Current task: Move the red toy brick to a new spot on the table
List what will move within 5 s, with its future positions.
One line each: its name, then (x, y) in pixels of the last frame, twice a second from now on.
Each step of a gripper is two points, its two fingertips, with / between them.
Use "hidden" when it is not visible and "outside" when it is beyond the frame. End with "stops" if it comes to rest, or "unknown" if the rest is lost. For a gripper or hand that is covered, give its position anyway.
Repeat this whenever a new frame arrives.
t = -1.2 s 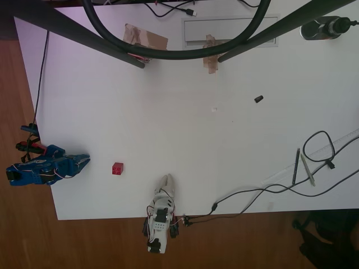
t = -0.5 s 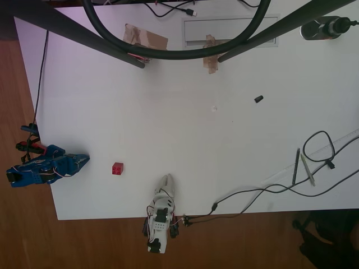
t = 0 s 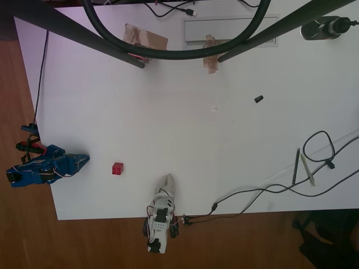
red toy brick: (118, 169) (118, 169) (118, 169) (118, 169) (118, 168) (118, 170) (114, 178) (100, 190) (86, 202) (78, 209) hidden
gripper: (91, 156)/(91, 156) (95, 164)/(95, 164) (116, 175)/(118, 168) (119, 178)/(121, 170) (117, 173)/(119, 166) (120, 172)/(122, 167) (116, 188)/(119, 184) (85, 218)/(90, 215) (75, 212)/(80, 210) (75, 226)/(85, 223) (95, 186)/(96, 184)

